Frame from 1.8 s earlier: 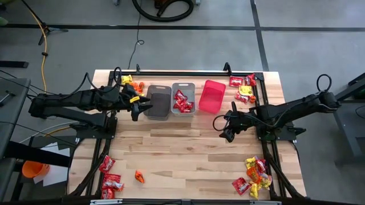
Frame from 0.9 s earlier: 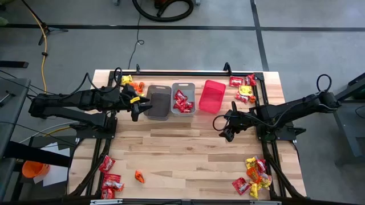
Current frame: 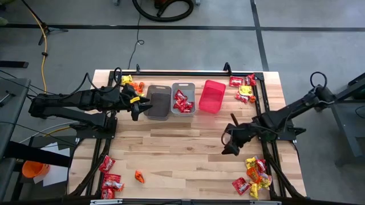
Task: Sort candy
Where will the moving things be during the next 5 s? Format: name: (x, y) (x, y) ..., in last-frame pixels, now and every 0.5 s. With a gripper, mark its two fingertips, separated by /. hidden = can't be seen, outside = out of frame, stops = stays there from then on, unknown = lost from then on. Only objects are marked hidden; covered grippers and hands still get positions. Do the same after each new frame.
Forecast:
red wrapped candy: (261, 165) (261, 165) (261, 165) (261, 165) (260, 165) hidden (190, 95) (186, 102) (188, 105) stops
red and white wrapped candy: (242, 98) (242, 98) (242, 98) (242, 98) (242, 98) (242, 98) hidden (242, 98) (242, 98) (242, 98) (234, 93)
robot's left gripper: (150, 100)/(152, 105) (150, 100)/(152, 105) (150, 100)/(152, 105) (150, 103)/(152, 109) (150, 101)/(152, 106) (151, 94)/(153, 98) (152, 92)/(154, 96) (152, 91)/(154, 96) (154, 93)/(157, 99) (155, 92)/(159, 96) (154, 88)/(158, 92)
robot's right gripper: (222, 153)/(224, 148) (225, 157)/(227, 152) (243, 171)/(248, 163) (259, 167)/(266, 160) (260, 163)/(262, 160) (224, 135)/(224, 135) (188, 92)/(190, 91) (186, 94)/(191, 88) (223, 83)/(231, 82) (237, 98)/(244, 96) (238, 101)/(244, 100)

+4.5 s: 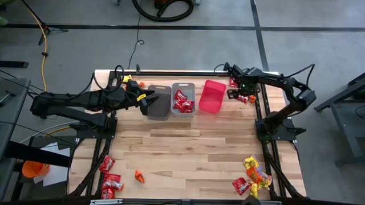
red and white wrapped candy: (242, 98) (234, 93) (226, 89) (214, 87) (186, 95) (180, 102) (180, 105) stops
red candy packet: (107, 165) (107, 165) (107, 165) (107, 165) (107, 165) (107, 165) (107, 165) (107, 165) (107, 165) (106, 165) (122, 150)
robot's left gripper: (155, 92)/(159, 96) (154, 88)/(158, 92) (152, 94)/(154, 99) (157, 95)/(159, 102) (165, 91)/(166, 98) (166, 90)/(167, 96) (165, 115)/(166, 119) (126, 152)/(130, 158) (108, 155)/(111, 163) (105, 156)/(108, 163) (106, 163)/(106, 163)
robot's right gripper: (237, 98)/(244, 96) (238, 101)/(244, 100) (238, 91)/(238, 91) (212, 92)/(212, 92) (186, 100)/(186, 100) (181, 101)/(183, 99) (184, 107)/(189, 101) (200, 103)/(206, 96) (202, 104)/(208, 97) stops

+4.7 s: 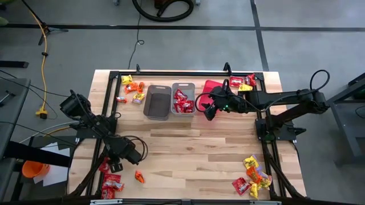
red candy packet: (106, 165) (133, 140) (160, 114) (182, 94) (181, 96) (181, 98) stops
robot's left gripper: (105, 158)/(106, 162) (119, 163)/(119, 163) (176, 130)/(176, 130) (178, 92)/(178, 92) (181, 94)/(184, 97) (172, 112)/(172, 119) (156, 140)/(155, 147) (156, 137)/(156, 144) (156, 134)/(157, 141) stops
robot's right gripper: (202, 104)/(208, 97) (207, 105)/(212, 98) (217, 97)/(223, 90) (220, 93)/(227, 86) (220, 94)/(226, 87) (219, 96)/(225, 89) (214, 103)/(220, 97) (217, 120)/(221, 113) (228, 153)/(232, 146) (240, 182)/(246, 174) (242, 183)/(247, 176)

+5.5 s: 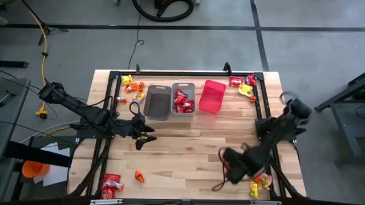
red candy packet: (229, 166) (193, 120) (187, 101) (186, 95) (189, 95) (189, 95) (189, 95) (189, 95) (189, 95) (189, 95) hidden
red candy packet: (237, 81) (237, 81) (237, 81) (237, 81) (237, 81) (237, 81) (237, 81) (237, 81) (237, 82) (228, 71) (210, 80)
robot's left gripper: (154, 132)/(156, 139) (158, 129)/(159, 136) (159, 119)/(159, 126) (154, 109)/(154, 116) (152, 100)/(153, 107) (155, 95)/(158, 100) (154, 88)/(158, 91) (154, 88)/(158, 90) (154, 91)/(156, 95) (146, 85)/(147, 90) (147, 87)/(148, 92)
robot's right gripper: (234, 163)/(234, 163) (190, 111)/(190, 111) (183, 91)/(183, 91) (183, 92)/(188, 90) (182, 88)/(189, 83) (219, 72)/(227, 70) (232, 78)/(240, 78) (230, 79)/(237, 80) (234, 80)/(235, 80) (221, 66)/(221, 66) (185, 92)/(185, 92)

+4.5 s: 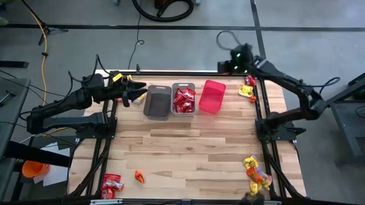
red candy packet: (228, 71) (210, 80) (192, 90) (182, 97) (183, 99) stops
robot's left gripper: (146, 85)/(147, 90) (147, 87)/(148, 92) (146, 86)/(148, 91) (146, 85)/(148, 89) (146, 86)/(148, 90) (147, 87)/(149, 90) (152, 91)/(154, 94) (156, 124)/(156, 128) (138, 161)/(139, 170) (137, 170)/(137, 180) (138, 172)/(139, 178)
robot's right gripper: (221, 66)/(221, 66) (185, 92)/(185, 92) (179, 93)/(180, 93) (178, 94)/(180, 93) (181, 95)/(185, 90) (200, 95)/(204, 88) (205, 96)/(209, 89) (206, 97)/(210, 90) (206, 97)/(211, 90) stops

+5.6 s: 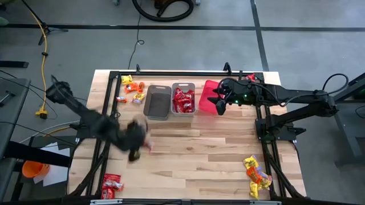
orange wrapped candy: (148, 145) (158, 100) (161, 108) stops
small orange candy: hidden hidden hidden hidden hidden (252, 99) (252, 99) (252, 99) hidden hidden (179, 91)
robot's left gripper: (148, 143)/(148, 145) (155, 95)/(156, 96) (152, 96)/(156, 101) (138, 94)/(145, 98) (144, 96)/(150, 99) (158, 98)/(161, 104) (154, 102)/(156, 108) (152, 101)/(155, 107) (153, 100)/(156, 105) (154, 93)/(157, 99) (155, 93)/(157, 98)
robot's right gripper: (208, 98)/(213, 91) (208, 96)/(213, 90) (208, 95)/(213, 89) (208, 96)/(213, 89) (210, 94)/(216, 89) (229, 87)/(238, 87) (247, 96)/(256, 95) (248, 100)/(256, 99) (247, 95)/(249, 95) (205, 88)/(206, 88) (167, 96)/(168, 95)

